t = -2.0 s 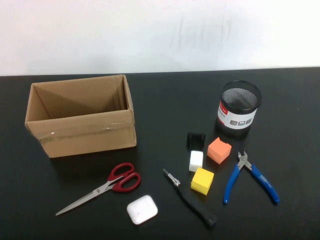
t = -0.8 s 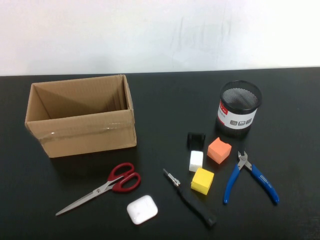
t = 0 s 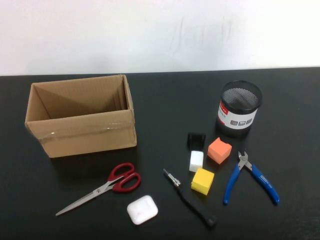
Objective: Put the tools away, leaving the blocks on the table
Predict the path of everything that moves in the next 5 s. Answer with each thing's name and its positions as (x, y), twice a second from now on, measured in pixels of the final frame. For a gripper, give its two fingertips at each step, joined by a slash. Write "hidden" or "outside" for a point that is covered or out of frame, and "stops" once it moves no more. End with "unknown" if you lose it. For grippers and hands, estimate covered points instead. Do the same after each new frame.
blue-handled pliers: (250, 179) (250, 179) (250, 179) (250, 179) (250, 179) (250, 179) (250, 179) (248, 179) (247, 178) (255, 153) (226, 118)
robot's right gripper: outside outside outside (318, 107)/(318, 107) (299, 136)/(301, 135) (269, 172)/(288, 164) (259, 184)/(273, 174) (257, 192)/(267, 184) (261, 190)/(263, 189) (282, 164)/(285, 162) (244, 92)/(247, 90)

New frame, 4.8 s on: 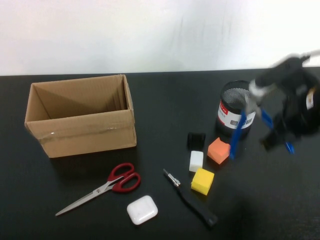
blue-handled pliers: (257, 127) (191, 109) (125, 91) (73, 79) (77, 90) (81, 102) (83, 109) stops
robot's right gripper: (276, 131)/(278, 129) (195, 65)/(198, 63) (116, 65)/(119, 63) (92, 82)/(94, 80) (94, 86)/(96, 84) (90, 87)/(99, 79) (121, 62)/(124, 60) (173, 32)/(173, 31) (224, 104)/(224, 104) (213, 174)/(213, 174) (185, 194)/(191, 185)

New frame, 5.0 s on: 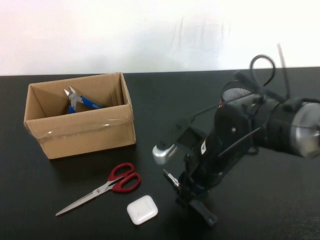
black-handled screwdriver: (192, 200) (192, 199) (190, 180) (199, 138) (244, 67) (241, 60) (241, 72) (241, 88) (241, 98) stops
robot's right gripper: (185, 194)/(191, 185) (185, 200)/(192, 192) (186, 199)/(190, 194) (189, 131)/(195, 125) (241, 68)/(249, 64) (231, 55)/(239, 52) (239, 63)/(246, 62) (235, 66)/(247, 62) (246, 47)/(254, 45) (318, 11)/(318, 11) outside

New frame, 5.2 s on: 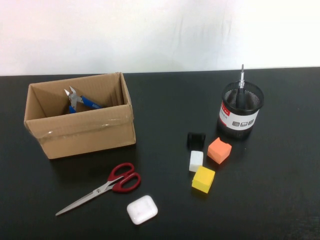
robot's left gripper: outside outside outside outside outside outside outside outside outside outside (8, 161)/(8, 161)

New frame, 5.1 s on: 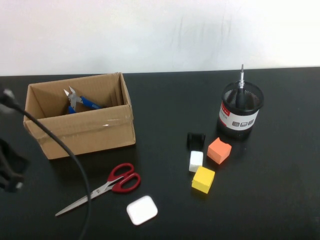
red-handled scissors: (105, 187) (105, 187) (105, 187) (105, 187) (105, 187) (105, 187) (95, 174) (86, 155) (84, 132) (83, 108) (84, 99)
robot's left gripper: (23, 164)/(23, 164) (77, 167)/(80, 172) (92, 176)/(100, 192) (96, 183)/(104, 198) (97, 188)/(104, 202) (100, 192)/(101, 195) (96, 191)/(97, 195) (77, 147)/(79, 151) (57, 59)/(59, 65) (83, 83)/(84, 88) (80, 90)/(81, 95)

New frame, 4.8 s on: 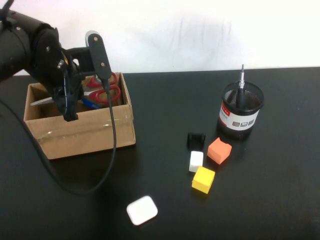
red-handled scissors: (82, 94) (86, 107) (87, 115) hidden hidden hidden hidden hidden hidden hidden hidden
robot's left gripper: (78, 92)/(79, 96) (81, 90)/(82, 96) (78, 81)/(82, 92) (16, 24)/(16, 25) outside (10, 158)/(11, 158) outside outside outside stops

